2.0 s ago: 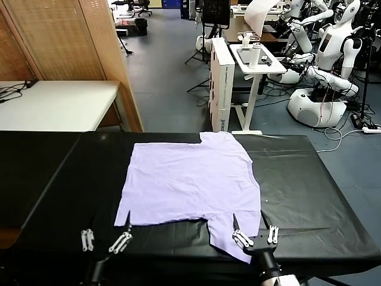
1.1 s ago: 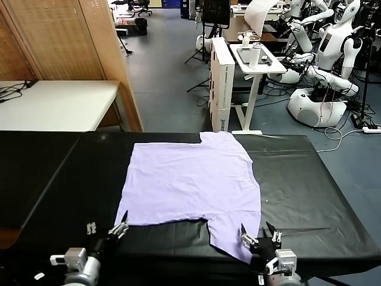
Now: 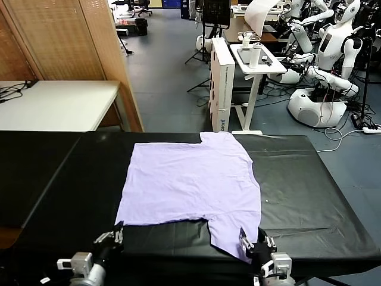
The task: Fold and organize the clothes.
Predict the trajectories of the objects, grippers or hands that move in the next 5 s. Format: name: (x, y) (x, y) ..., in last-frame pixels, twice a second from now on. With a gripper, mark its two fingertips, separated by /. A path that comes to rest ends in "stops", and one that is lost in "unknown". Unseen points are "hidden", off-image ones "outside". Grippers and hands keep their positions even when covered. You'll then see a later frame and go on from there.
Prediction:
lavender T-shirt: (195, 188) (196, 189) (196, 190) (196, 190) (195, 195) (194, 199) (193, 196) (193, 189) (193, 182) stops
robot's left gripper: (124, 220)/(127, 220) (126, 219)/(129, 219) (106, 218)/(121, 218) (114, 223)/(130, 223) (124, 223)/(127, 223) (116, 233)/(119, 234) (111, 213)/(114, 213) (120, 193)/(122, 193) (122, 185)/(125, 185) (125, 187)/(127, 187) (116, 184)/(135, 184)
robot's right gripper: (254, 226)/(243, 226) (250, 226)/(248, 226) (250, 226)/(248, 226) (250, 226)/(248, 226) (250, 227)/(248, 227) (253, 235)/(251, 235) (252, 208)/(249, 208) (247, 195)/(245, 195) (243, 185)/(240, 185) (242, 187)/(239, 187) (256, 189)/(233, 186)

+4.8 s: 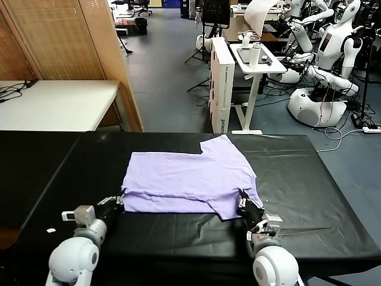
robot's left gripper: (123, 187)/(129, 187) (112, 184)/(135, 184) (113, 193)/(137, 193) (113, 200)/(137, 200) (113, 200)/(137, 199) (110, 202)/(135, 202) (104, 207)/(129, 207) (107, 209)/(133, 209) (108, 210)/(133, 210) (108, 210)/(133, 210) (112, 210)/(137, 210)
robot's right gripper: (248, 187)/(234, 185) (262, 194)/(238, 191) (262, 209)/(238, 207) (257, 208)/(240, 207) (248, 204)/(246, 204) (237, 180)/(235, 180) (223, 166)/(221, 166) (220, 163)/(219, 163) (223, 165)/(221, 165) (233, 166)/(214, 159) (237, 185)/(216, 180)

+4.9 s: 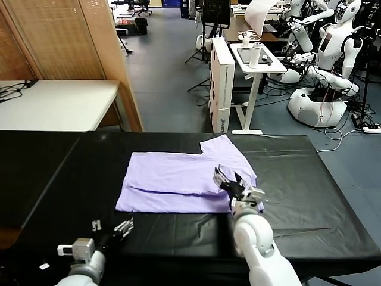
lavender T-shirt: (192, 181) (192, 181) (192, 181) (192, 181) (192, 181) (192, 181) (192, 181) (192, 181) (192, 181) (192, 184) (192, 196)
robot's left gripper: (111, 210)/(136, 210) (112, 211)/(137, 211) (111, 213)/(136, 213) (108, 214)/(133, 214) (108, 210)/(134, 209) (105, 201)/(131, 200) (104, 197)/(130, 196) (109, 201)/(131, 201) (119, 202)/(128, 202) (122, 206)/(126, 206) (115, 218)/(118, 218)
robot's right gripper: (237, 181)/(216, 175) (231, 187)/(219, 183) (223, 177)/(221, 176) (218, 170)/(216, 169) (232, 171)/(212, 167) (252, 180)/(228, 183) (271, 199)/(247, 204) (269, 201)/(245, 206) (263, 202)/(245, 204) (256, 208)/(253, 208) (261, 228)/(258, 229)

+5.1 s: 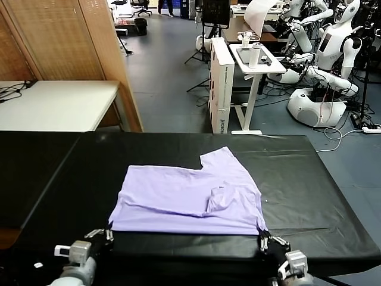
lavender T-shirt: (192, 198) (189, 209) stops
robot's left gripper: (113, 220)/(116, 220) (104, 229)/(111, 230) (84, 219)/(113, 223) (89, 185)/(116, 184) (106, 178)/(129, 178) (113, 174)/(135, 175) (116, 174)/(137, 174) (122, 177)/(135, 177) (125, 177)/(136, 178) (128, 176)/(132, 176) (127, 173)/(129, 173)
robot's right gripper: (261, 233)/(258, 233) (270, 236)/(252, 239) (279, 219)/(252, 220) (271, 184)/(249, 183) (254, 161)/(234, 164) (240, 157)/(221, 161) (237, 158)/(219, 162) (231, 161)/(221, 163) (228, 163)/(222, 164) (225, 164)/(224, 164) (226, 158)/(225, 158)

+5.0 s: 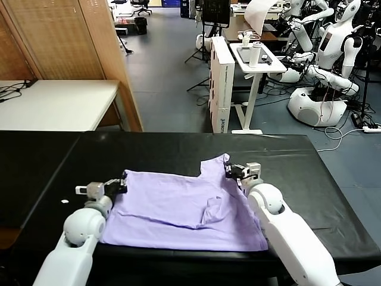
lavender T-shirt: (188, 210) (186, 210) (184, 215) (182, 219) (180, 223) (180, 224) stops
robot's left gripper: (127, 173)/(129, 173) (118, 175)/(120, 175) (118, 186)/(120, 186) (113, 200)/(115, 201) (113, 204)/(116, 205) (114, 206)/(116, 207) (112, 206)/(115, 207) (112, 223)/(115, 224) (109, 226)/(113, 227) (92, 219)/(119, 225) (101, 215)/(125, 213)
robot's right gripper: (226, 158)/(225, 158) (230, 162)/(228, 162) (238, 177)/(236, 178) (243, 193)/(241, 193) (243, 202)/(241, 203) (246, 211)/(244, 212) (245, 213)/(243, 214) (244, 213)/(242, 214) (245, 214)/(239, 216) (255, 211)/(231, 215) (257, 198)/(232, 201)

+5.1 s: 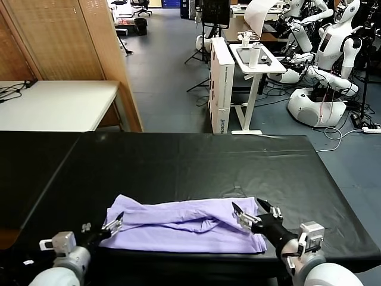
lavender T-shirt: (180, 226) (182, 226) (186, 226) (153, 214) (137, 208) (152, 209) (163, 210) (166, 212) (168, 213) stops
robot's left gripper: (102, 214)/(126, 211) (111, 221)/(133, 217) (123, 218)/(129, 217) (88, 191)/(92, 191) (91, 184)/(94, 184) (134, 185)/(137, 185) (166, 196)/(169, 197) (170, 195)/(173, 196) (178, 203)/(181, 205) (182, 202)/(189, 205) (182, 199)/(205, 207)
robot's right gripper: (257, 197)/(232, 200) (257, 198)/(232, 201) (258, 199)/(233, 202) (261, 198)/(236, 201) (262, 199)/(237, 201) (263, 202)/(238, 203) (263, 206)/(238, 206) (255, 213)/(230, 214) stops

